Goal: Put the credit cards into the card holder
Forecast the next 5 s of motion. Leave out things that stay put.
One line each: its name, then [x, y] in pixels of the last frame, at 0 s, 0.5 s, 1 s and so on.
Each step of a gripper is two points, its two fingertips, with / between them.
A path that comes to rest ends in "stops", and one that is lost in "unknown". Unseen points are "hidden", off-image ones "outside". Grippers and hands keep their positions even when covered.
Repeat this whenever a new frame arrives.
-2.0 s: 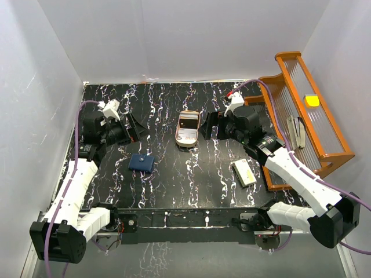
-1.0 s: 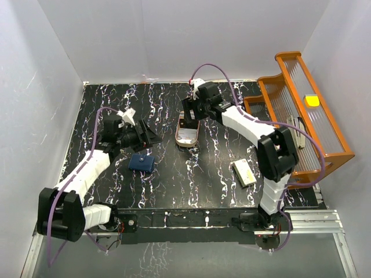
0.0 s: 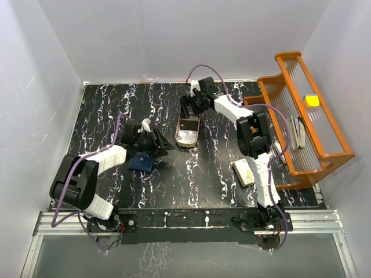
tan oval tray of cards: [188, 129] [188, 130] [190, 136] [191, 143] [193, 149] stops
robot's left gripper: [168, 153]/[174, 148] [174, 157]/[180, 151] [176, 150]/[180, 147] [169, 151]/[175, 147] [169, 153]/[178, 148] [174, 151]/[184, 146] [165, 151]/[175, 146] [167, 150]/[177, 144] [129, 152]/[141, 143] [125, 168]/[133, 159] [130, 169]/[135, 163]
robot's right gripper: [180, 118]/[193, 113] [182, 119]/[195, 115] [186, 122]/[199, 121] [195, 133]/[209, 135] [199, 141]/[213, 144] [200, 142]/[216, 144] [188, 136]/[207, 135] [187, 137]/[206, 135] [176, 144]/[194, 141] [149, 153]/[157, 149] [140, 161]/[146, 157]

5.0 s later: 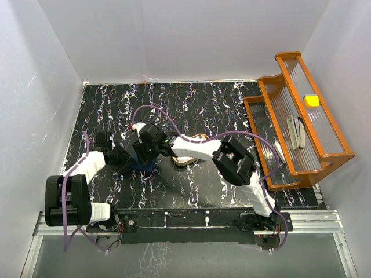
blue card holder: [142, 163] [146, 163] [150, 161] [156, 161] [158, 161] [159, 162] [163, 162] [165, 164] [166, 168] [166, 172] [168, 173]
robot's left gripper: [130, 169]/[135, 163] [132, 167]/[136, 162] [134, 164]/[138, 159] [136, 162]/[140, 158] [144, 163]/[146, 159] [146, 163]/[148, 160] [146, 163]/[149, 158] [155, 165]/[160, 158] [157, 166]/[159, 164] [156, 166]/[157, 165] [152, 165]/[158, 159]
robot's right gripper: [140, 161]/[146, 157] [142, 158]/[146, 154] [147, 158]/[151, 154] [156, 156]/[157, 155] [156, 159]/[160, 155] [159, 158]/[162, 154] [167, 155]/[168, 154] [165, 157]/[166, 157] [165, 161]/[165, 160] [170, 159]/[171, 158] [177, 162]/[178, 161]

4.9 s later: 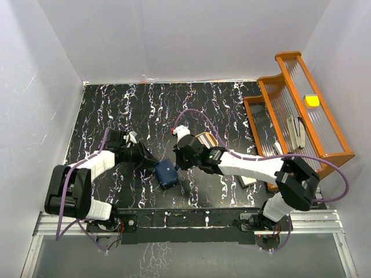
blue card holder: [166, 173] [173, 174] [180, 175] [181, 175] [180, 175] hidden hidden [174, 177] stops
robot's left gripper: [154, 165]/[158, 162] [148, 160]/[157, 153] [152, 174]/[159, 167] [162, 179]/[167, 171] [148, 161]/[156, 154] [125, 153]/[136, 146] [127, 162]/[138, 154] [140, 165]/[148, 159] [149, 174]/[155, 168] [156, 179]/[162, 173] [160, 175]/[165, 168]
robot's right gripper: [177, 162]/[178, 161] [172, 159]/[173, 159] [186, 164]/[187, 164] [192, 167]/[194, 167] [181, 176]/[193, 168] [176, 182]/[187, 168] [179, 181]/[185, 173] [176, 177]/[177, 176] [177, 174]/[178, 174] [185, 175]/[187, 175] [183, 176]/[185, 176]

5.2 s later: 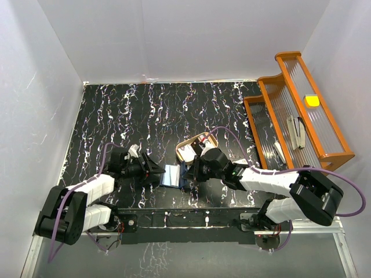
robot's left gripper: [159, 178]/[165, 171] [161, 179]/[166, 173] [164, 174]/[164, 173] [162, 174]/[162, 174] [162, 173]/[163, 172] [162, 175]/[163, 174] [164, 178]/[165, 177] [165, 178]/[165, 177] [165, 177]/[166, 177] [165, 179]/[166, 178] [165, 180]/[165, 180]
robot's right gripper: [184, 176]/[185, 176] [186, 179]/[187, 179] [186, 180]/[189, 180] [180, 169]/[189, 170] [173, 167]/[183, 167] [168, 181]/[178, 181] [173, 184]/[177, 183] [181, 181]/[185, 180] [186, 178]/[191, 177] [190, 179]/[197, 177] [171, 176]/[176, 175]

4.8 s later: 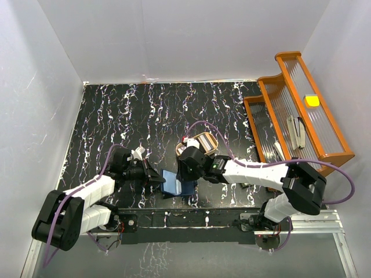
robot's right gripper: [177, 177]/[182, 176] [171, 179]/[174, 179] [174, 183]/[177, 183] [173, 183]/[177, 182] [171, 179]/[177, 178] [175, 183]/[179, 182] [174, 183]/[178, 182] [171, 182]/[175, 181] stops

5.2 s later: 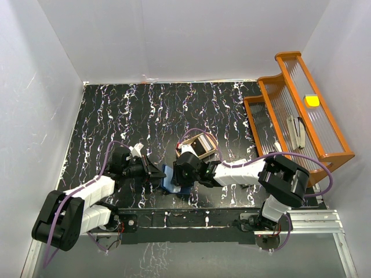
robot's right gripper: [171, 182]/[175, 181] [172, 182]/[175, 181] [172, 182]/[175, 182] [167, 178]/[176, 176] [165, 178]/[175, 177] [165, 179]/[174, 178] [167, 179]/[176, 178] [171, 177]/[184, 175] [172, 176]/[186, 173] [168, 177]/[182, 174] [164, 176]/[175, 174]

